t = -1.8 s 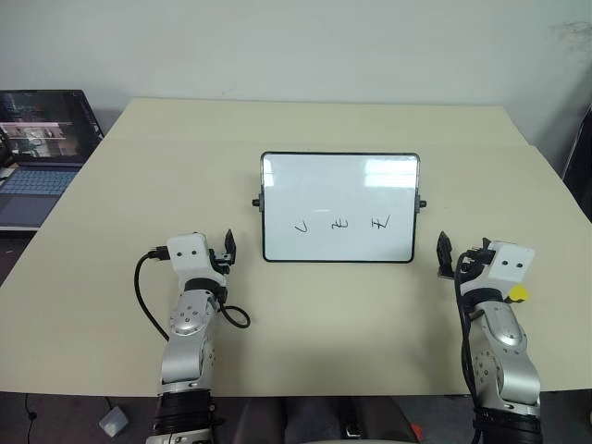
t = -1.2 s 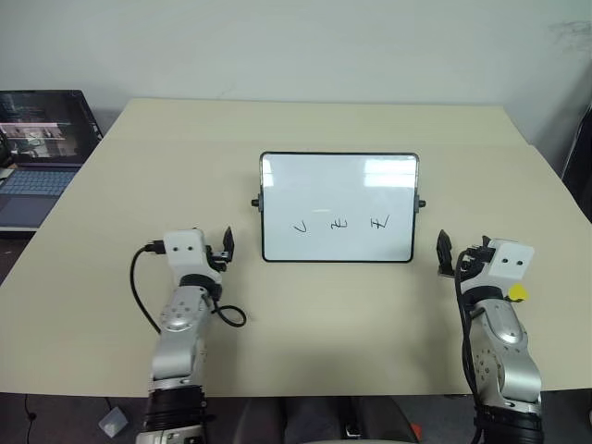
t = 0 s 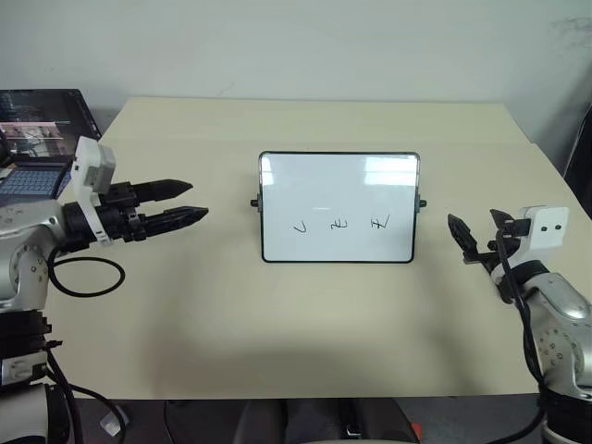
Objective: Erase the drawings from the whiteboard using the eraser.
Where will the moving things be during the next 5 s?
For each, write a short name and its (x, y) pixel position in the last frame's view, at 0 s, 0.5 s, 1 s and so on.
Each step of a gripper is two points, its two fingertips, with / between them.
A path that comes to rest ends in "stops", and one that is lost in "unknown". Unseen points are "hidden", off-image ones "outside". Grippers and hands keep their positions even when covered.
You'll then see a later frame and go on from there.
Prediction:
yellow and black eraser: hidden (509, 284) (509, 284) (509, 284) (509, 284) (509, 284) (508, 284) (507, 282) (505, 280) (438, 227) (352, 166)
left gripper: (208, 211)/(193, 186) (202, 202)/(187, 177) (198, 194)/(183, 167) (204, 192)/(190, 166) (208, 192)/(194, 165) stops
right gripper: (449, 215)/(490, 210) (474, 226)/(518, 213) (492, 230)/(537, 217) (501, 240)/(546, 229) (506, 258)/(551, 248) (496, 266)/(540, 248) (490, 272)/(531, 250) (491, 276)/(521, 264) (493, 280)/(512, 277) (428, 232)/(445, 221) (344, 179)/(358, 156)

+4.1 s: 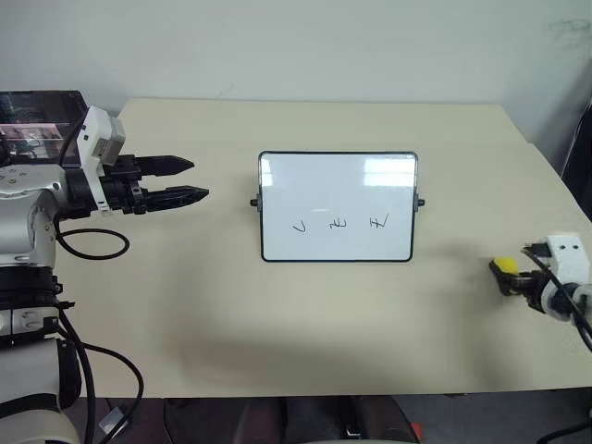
yellow and black eraser: (508, 277) (421, 215) (341, 173) (286, 210) (299, 222) (307, 232) (310, 237) (323, 193) (397, 89) (485, 132) (462, 155)
right gripper: (496, 276)/(515, 272) (412, 222)/(428, 208) (334, 185)/(347, 164) (284, 218)/(290, 201) (298, 231)/(301, 212) (306, 241)/(308, 223) (309, 245)/(312, 227) (320, 203)/(327, 184) (388, 101)/(410, 82) (475, 139)/(498, 129) (452, 162)/(472, 151)

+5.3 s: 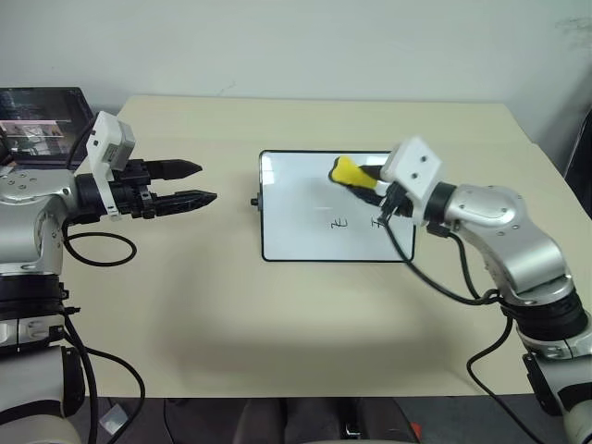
yellow and black eraser: (353, 175) (335, 196) (336, 199) (335, 217) (335, 241) (335, 235) (336, 213) (343, 147) (498, 110) (505, 173) (474, 212)
right gripper: (347, 186)/(358, 166) (334, 205)/(339, 187) (335, 208)/(338, 190) (334, 227)/(337, 208) (334, 250)/(336, 231) (334, 244)/(336, 226) (335, 222)/(337, 204) (339, 160)/(350, 137) (487, 120)/(510, 110) (494, 180)/(517, 174) (463, 215)/(485, 211)

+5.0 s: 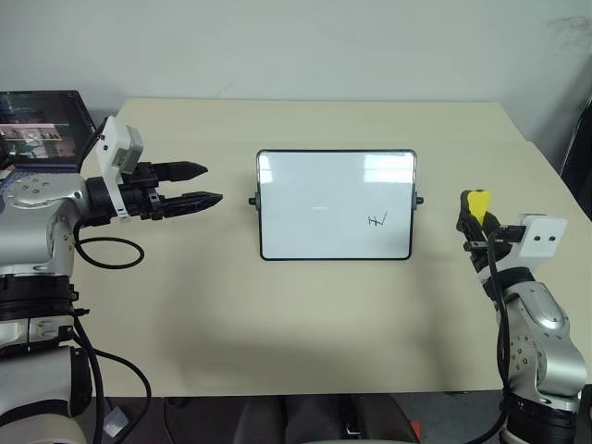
yellow and black eraser: (474, 212) (466, 215) (464, 219) (415, 183) (379, 186) (373, 196) (368, 217) (364, 236) (364, 241) (383, 209) (456, 186)
right gripper: (463, 215)/(485, 211) (455, 217)/(477, 214) (453, 220)/(475, 218) (406, 191)/(426, 178) (375, 195)/(388, 179) (371, 205)/(379, 187) (367, 226)/(373, 208) (362, 244)/(369, 226) (362, 250)/(368, 232) (378, 218)/(390, 201) (446, 191)/(467, 184)

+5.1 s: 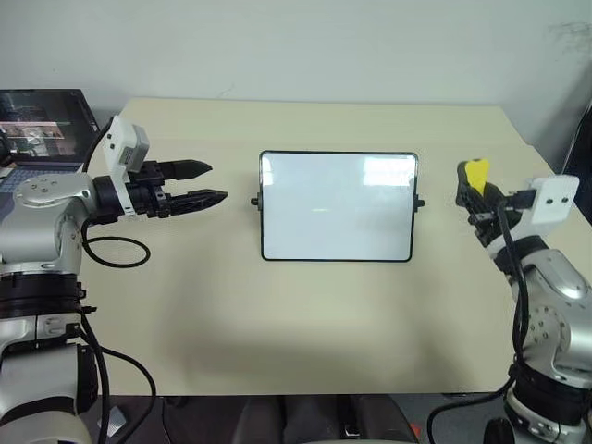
yellow and black eraser: (474, 182) (491, 219) (509, 256) (516, 281) (513, 286) (513, 287) hidden (513, 288) stops
left gripper: (228, 193)/(213, 167) (231, 195)/(217, 170) (235, 198)/(221, 172) (238, 199)/(224, 174) (238, 200)/(224, 174) (227, 178)/(206, 155) (199, 153)/(166, 146) (211, 176)/(178, 175) (235, 191)/(203, 192) (238, 204)/(207, 205) (240, 210)/(208, 213)
right gripper: (462, 187)/(485, 182) (480, 222)/(502, 218) (499, 258)/(520, 253) (508, 280)/(529, 272) (503, 272)/(535, 252) (487, 218)/(527, 202) (463, 204)/(504, 205) (432, 216)/(473, 216) (426, 226)/(464, 227) (418, 231)/(457, 231) (413, 234)/(453, 235)

